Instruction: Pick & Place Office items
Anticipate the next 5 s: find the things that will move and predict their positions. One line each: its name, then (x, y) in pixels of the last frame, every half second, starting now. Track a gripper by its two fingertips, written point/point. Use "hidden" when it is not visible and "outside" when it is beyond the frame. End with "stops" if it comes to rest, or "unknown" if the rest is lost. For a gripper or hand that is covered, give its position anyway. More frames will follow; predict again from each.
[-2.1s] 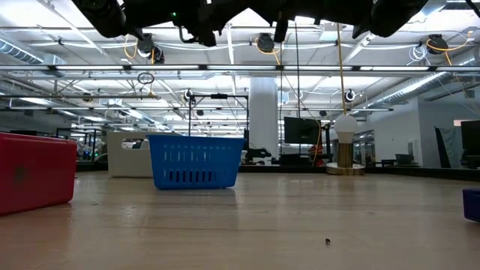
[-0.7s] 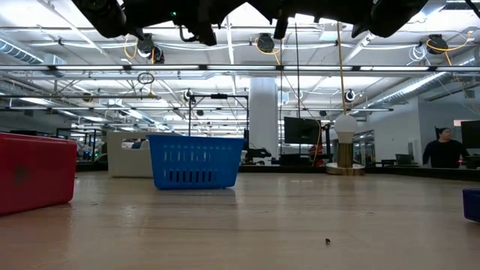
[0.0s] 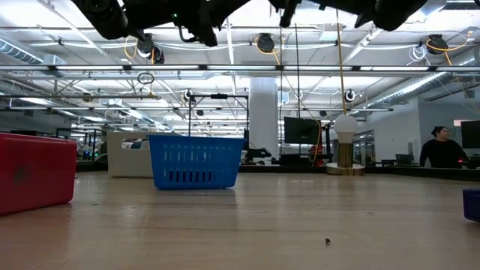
small clear box with green label: hidden hidden (228, 30) (199, 59) (161, 89) (149, 111) (152, 124) hidden hidden hidden hidden
robot's left gripper: outside (246, 13)/outside (235, 32)/(231, 10) (210, 60)/(212, 39) (154, 99)/(168, 85) (150, 119)/(167, 109) (150, 132)/(170, 124) (157, 131)/(176, 122) (190, 110)/(205, 93) (219, 36)/(222, 11) outside

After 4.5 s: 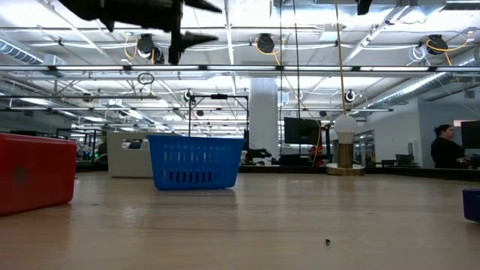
robot's left gripper: (219, 36)/(222, 11) outside outside outside outside outside outside outside outside stops
robot's right gripper: outside outside outside outside outside outside outside outside outside (478, 49)/outside (447, 109)/outside

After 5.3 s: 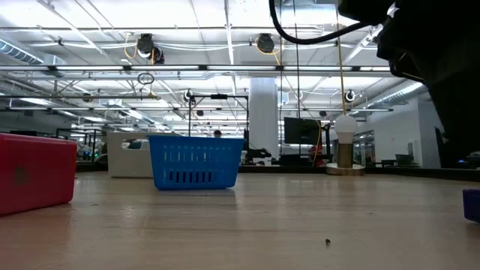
dark blue stapler: (473, 205) (471, 205) (467, 208) (467, 209) (470, 209) (474, 209) (475, 208) (464, 206) (452, 209) (440, 212) (442, 213)
robot's right gripper: (459, 112)/outside (478, 143)/outside outside outside outside outside outside outside outside (399, 127)/outside (410, 156)/outside

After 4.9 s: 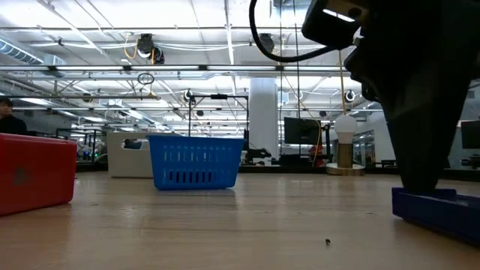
dark blue stapler: (440, 213) (451, 209) (457, 207) (458, 206) (458, 206) (459, 206) (461, 205) hidden hidden (469, 208) (469, 208)
robot's right gripper: (409, 154)/outside outside outside outside outside (445, 199)/outside (453, 203)/outside (466, 203)/outside (474, 170)/outside outside outside

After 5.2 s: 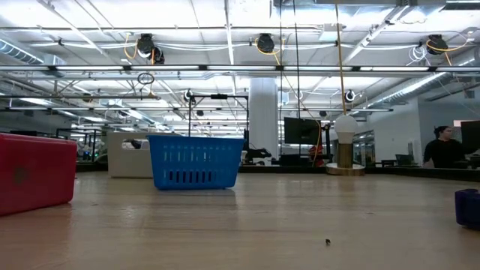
robot's left gripper: outside outside outside outside (106, 14)/outside (109, 63)/(87, 44) (114, 66)/(97, 49) stops
robot's right gripper: outside outside outside outside outside outside/(304, 26) outside/(304, 29) outside/(305, 23) outside/(354, 19) outside/(381, 11) (430, 11)/(450, 52)

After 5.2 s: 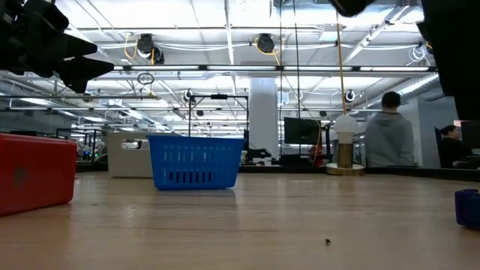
dark blue stapler: (469, 208) (469, 208) (469, 208) (469, 208) (469, 208) (471, 208) (468, 184) (422, 95) (325, 13) (264, 9) hidden
robot's right gripper: (447, 59)/(465, 89) outside (468, 122)/(476, 135) (468, 153)/outside outside outside outside (411, 73)/(413, 92) outside outside/(228, 5) (206, 67)/(212, 73)

